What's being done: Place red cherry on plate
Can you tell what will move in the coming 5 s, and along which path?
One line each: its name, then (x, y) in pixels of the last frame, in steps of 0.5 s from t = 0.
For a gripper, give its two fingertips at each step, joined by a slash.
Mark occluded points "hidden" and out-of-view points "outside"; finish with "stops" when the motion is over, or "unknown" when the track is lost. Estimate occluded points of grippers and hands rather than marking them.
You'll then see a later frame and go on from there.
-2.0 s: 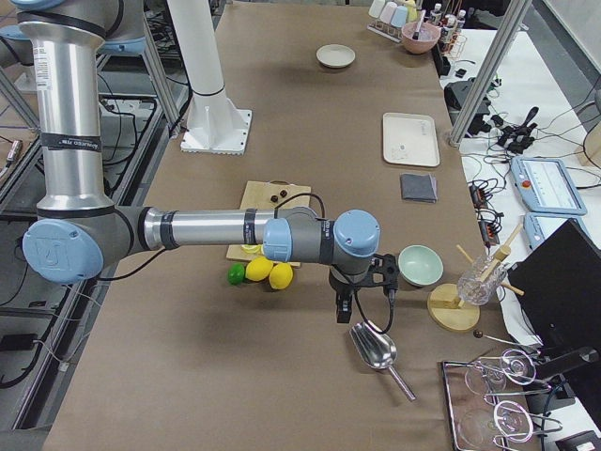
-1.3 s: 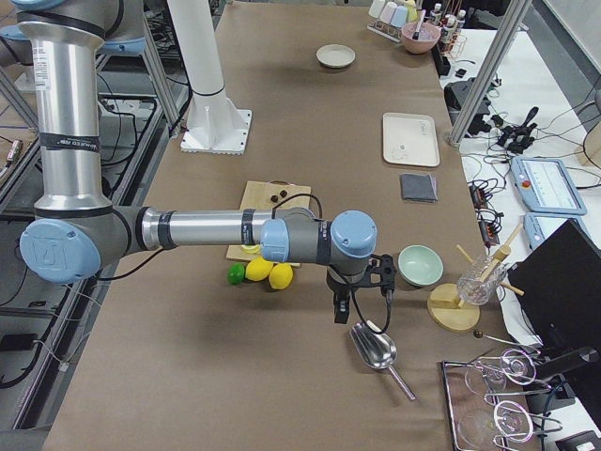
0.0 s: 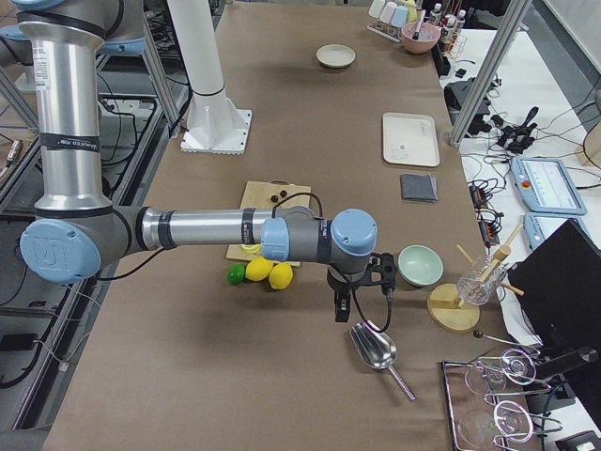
robot's left gripper: outside/(344, 7) outside/(344, 7) outside/(343, 7) outside/(344, 6) (349, 4)/(346, 10) (348, 26)/(345, 31) (340, 43)/(337, 48) (335, 51)/(331, 56) (332, 52)/(330, 54) (333, 50)/(333, 50) (336, 50)/(336, 50)

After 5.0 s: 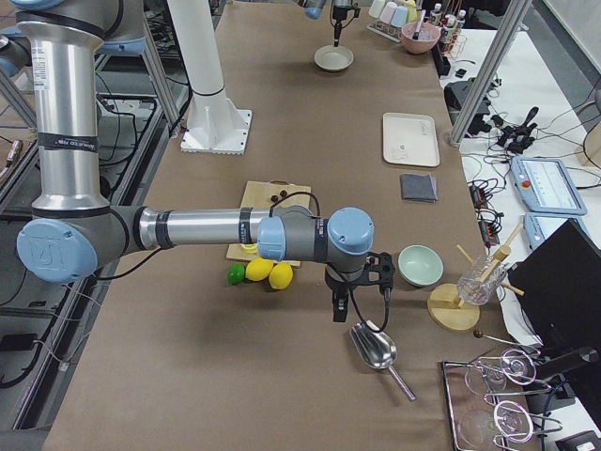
round cream plate: (333, 58) (344, 68) (354, 78) (340, 113) hidden hidden hidden (335, 129) stops
robot's left gripper: (335, 50)/(335, 50) (347, 49)/(347, 49) (347, 71)/(348, 71) (333, 106)/(333, 106) (327, 115)/(328, 115) (331, 106)/(334, 109) (352, 80)/(353, 85) (364, 64)/(364, 69) stops
robot's right gripper: (339, 282)/(338, 315) (339, 281)/(338, 315) (339, 280)/(338, 314) (340, 274)/(340, 308) (346, 243)/(348, 275) (345, 192)/(346, 220) (326, 164)/(326, 187) (296, 169)/(301, 189) (280, 182)/(289, 200) (277, 189)/(285, 204) (281, 193)/(283, 197)

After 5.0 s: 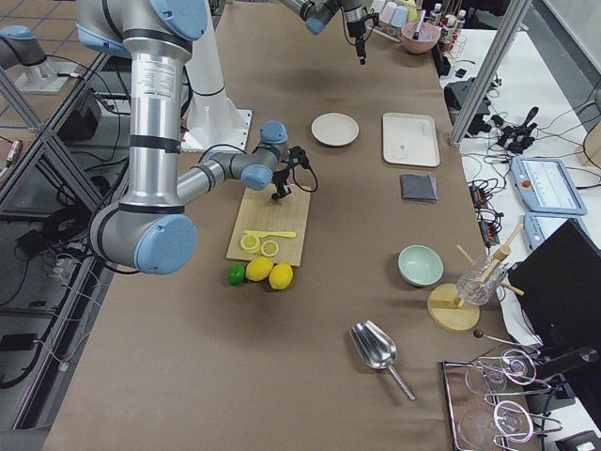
dark red cherry: (284, 194) (301, 169) (317, 145) (328, 132) (332, 132) stops
dark red cherry: (275, 196) (292, 172) (309, 148) (320, 135) (324, 135) stops
robot's left gripper: (363, 62)/(362, 68) (365, 56)/(363, 63) (367, 37)/(364, 47) (366, 11)/(363, 21) outside/(357, 7) outside/(355, 5) outside/(352, 1) outside stops
robot's right gripper: (281, 193)/(283, 197) (292, 183)/(295, 187) (313, 150)/(315, 153) (331, 127)/(332, 131) (332, 129)/(333, 132) (332, 118)/(334, 130) (346, 121)/(348, 137) (364, 172)/(369, 192) (362, 238)/(367, 266) (332, 292)/(335, 325) (324, 302)/(325, 337)

